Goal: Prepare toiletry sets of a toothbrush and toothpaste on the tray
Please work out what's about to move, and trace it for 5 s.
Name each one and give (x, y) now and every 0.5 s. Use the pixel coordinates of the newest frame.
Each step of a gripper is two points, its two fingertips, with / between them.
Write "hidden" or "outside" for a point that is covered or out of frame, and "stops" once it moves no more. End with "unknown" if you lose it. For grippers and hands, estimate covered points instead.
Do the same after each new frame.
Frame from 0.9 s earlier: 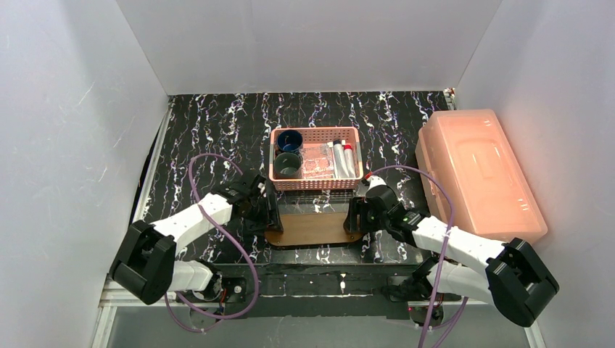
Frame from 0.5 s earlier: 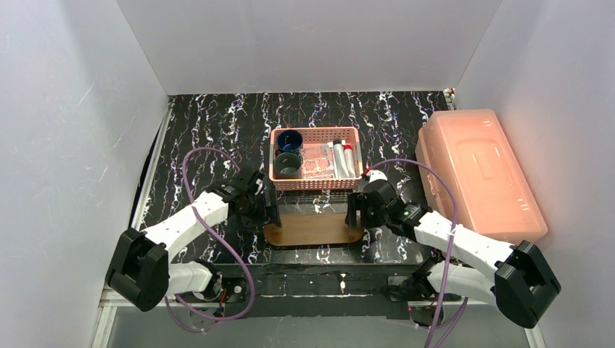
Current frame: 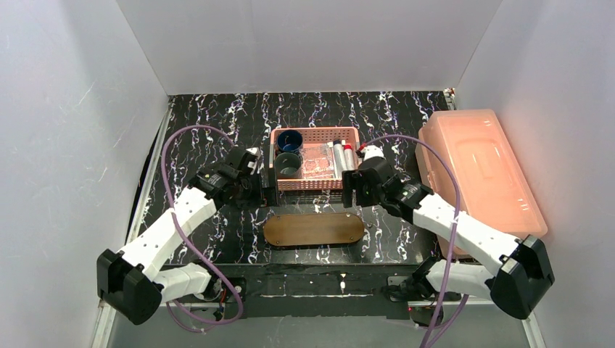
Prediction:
robot's left gripper: (255, 205)/(281, 204) (252, 194)/(279, 197) (241, 190)/(269, 194) (239, 188)/(267, 192) stops
robot's right gripper: (342, 197)/(367, 194) (326, 173)/(349, 168) (314, 167)/(333, 162) (310, 164)/(325, 161) (309, 162)/(321, 159) (313, 165)/(323, 164) (313, 166)/(321, 165) (315, 165)/(320, 164) (316, 160)/(321, 160) (319, 150)/(324, 150) (321, 157)/(326, 156)

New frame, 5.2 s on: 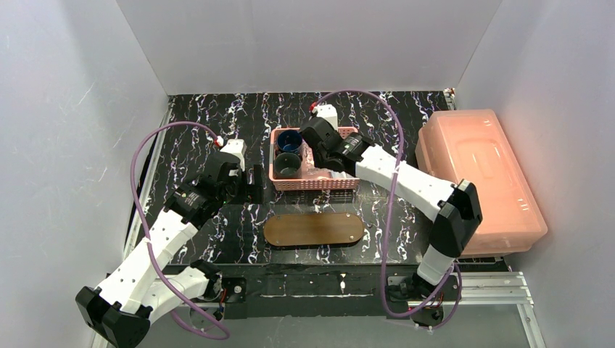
clear acrylic toothbrush holder: (318, 158) (315, 181) (314, 206) (315, 216) (315, 220) stops
robot's right gripper: (321, 157)/(326, 156) (314, 182)/(320, 181) (317, 209)/(323, 208) (316, 220)/(322, 219) (315, 223)/(321, 223) (312, 226)/(317, 225) (311, 228)/(317, 227) (311, 227)/(317, 226) (311, 227)/(318, 226) (309, 224)/(320, 224) (302, 212)/(314, 211)

